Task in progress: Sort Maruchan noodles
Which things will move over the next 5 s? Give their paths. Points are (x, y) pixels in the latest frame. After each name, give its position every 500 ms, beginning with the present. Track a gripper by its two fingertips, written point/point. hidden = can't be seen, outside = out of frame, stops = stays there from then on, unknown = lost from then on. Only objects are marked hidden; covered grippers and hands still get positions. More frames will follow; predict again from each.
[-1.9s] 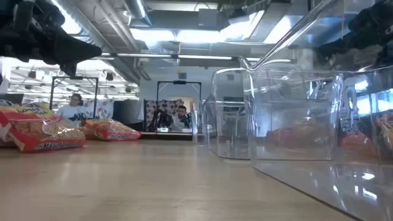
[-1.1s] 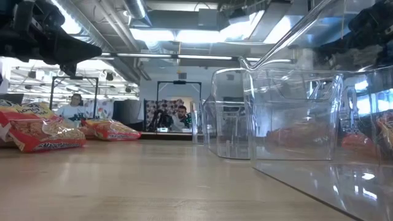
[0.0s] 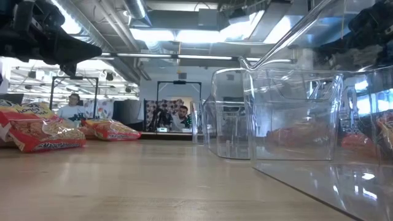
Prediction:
red and yellow beef ramen packet: (36, 126) (36, 126) (36, 126) (36, 126) (36, 126) (36, 126) (36, 126) (36, 126) (36, 126) (41, 129) (46, 132)
robot's left gripper: (102, 52)/(101, 52) (102, 41)/(102, 40) (102, 16)/(102, 15) (125, 4)/(125, 4) outside (134, 10)/outside (143, 43)/(144, 31) (81, 67)/(91, 53) (16, 90)/(35, 83) outside/(21, 102) (16, 114)/(36, 109)
robot's right gripper: (325, 47)/(324, 47) (325, 47)/(324, 47) (325, 47)/(324, 47) (320, 47)/(320, 47) (315, 51)/(315, 51) stops

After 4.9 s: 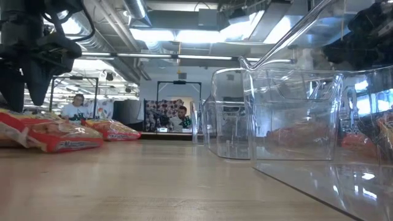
red and yellow beef ramen packet: (44, 131) (55, 135) (72, 138) (79, 138) (86, 134) (104, 122) (111, 118) (116, 116) (120, 112) (130, 103) (141, 90)
orange yakisoba noodle packet: (9, 134) (12, 134) (21, 134) (32, 133) (44, 132) (63, 130) (79, 130) (94, 131) (103, 134) stops
robot's left gripper: (17, 111)/(36, 106) (28, 135)/(47, 127) (49, 144)/(65, 134) (67, 150)/(75, 145) (80, 135)/(80, 135) (98, 107)/(98, 107) (106, 101)/(106, 101) (110, 97)/(110, 97) (115, 93)/(115, 93) (123, 84)/(123, 84) (131, 75)/(131, 75)
robot's right gripper: (317, 51)/(316, 51) (317, 51)/(317, 51) (317, 51)/(317, 51) (317, 51)/(317, 51) (318, 50)/(318, 51) (318, 49)/(318, 49) (317, 40)/(316, 42) (302, 32)/(294, 52) (245, 23)/(245, 40) (186, 49)/(191, 64) (164, 69)/(171, 84)

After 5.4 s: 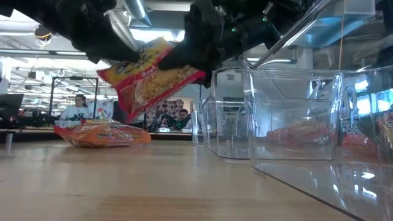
red and yellow beef ramen packet: (149, 78) (155, 68) (165, 61) (176, 60) (177, 60) (177, 56) (190, 54) (207, 68) (212, 93) (211, 113) (211, 120)
robot's left gripper: (140, 58)/(140, 58) (147, 45)/(147, 39) (158, 55)/(157, 35) (175, 62)/(179, 51) (183, 69)/(186, 61) (185, 65)/(186, 60) (194, 59)/(196, 56) (211, 72)/(213, 70) (215, 98)/(216, 98) (215, 117)/(216, 117) (214, 123)/(215, 123)
robot's right gripper: (157, 63)/(162, 77) (164, 61)/(165, 66) (175, 60)/(174, 64) (186, 52)/(186, 57) (187, 54)/(186, 58) (206, 32)/(203, 41) (275, 44)/(271, 49) (285, 67)/(282, 71) (292, 95)/(291, 98) stops

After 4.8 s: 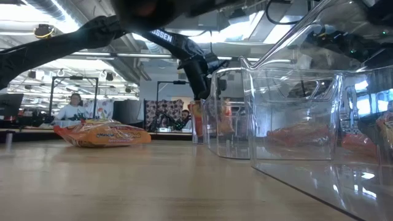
robot's left gripper: (214, 120)/(216, 120) (215, 125)/(216, 125) (212, 121)/(214, 122) (210, 119)/(212, 122) (209, 104)/(211, 107) (196, 61)/(200, 61) (158, 65)/(163, 64) (126, 75)/(132, 76) (125, 74)/(133, 76) (114, 90)/(126, 88) (106, 116)/(118, 114)

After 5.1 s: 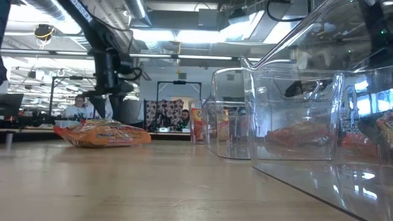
red and yellow ramen packet: (109, 130) (109, 130) (115, 130) (125, 122) (146, 90) (180, 63) (198, 60) (214, 82) (211, 107) (211, 117) (213, 121)
robot's left gripper: (105, 119)/(117, 118) (110, 131)/(122, 125) (119, 133)/(124, 130) (127, 122)/(127, 122) (148, 82)/(148, 82) (179, 53)/(179, 53) (201, 51)/(201, 51) (219, 80)/(219, 80) (213, 100)/(214, 101) (213, 108)/(213, 108) (212, 108)/(212, 110)
robot's right gripper: (288, 91)/(288, 94) (288, 91)/(288, 95) (288, 92)/(288, 95) (288, 91)/(288, 94) (288, 91)/(288, 94) (287, 92)/(290, 94) (287, 96)/(290, 98) (288, 104)/(290, 105) stops

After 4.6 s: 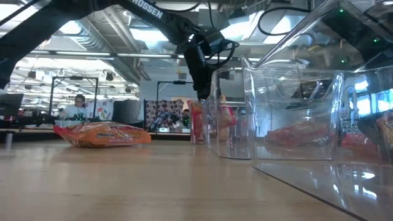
red and yellow ramen packet: (212, 118) (214, 122) (216, 125) stops
robot's left gripper: (214, 108)/(214, 109) (212, 108)/(212, 110) (212, 107)/(213, 110) (212, 75)/(214, 76) (175, 59)/(177, 57) (145, 63)/(146, 59) (108, 62)/(106, 55) (73, 72)/(70, 63) (65, 101)/(65, 92) outside outside
robot's right gripper: (287, 105)/(290, 106) (287, 105)/(290, 106) (287, 105)/(290, 106) (286, 102)/(289, 103) (285, 92)/(288, 95) (282, 86)/(284, 90) (288, 80)/(287, 90) stops

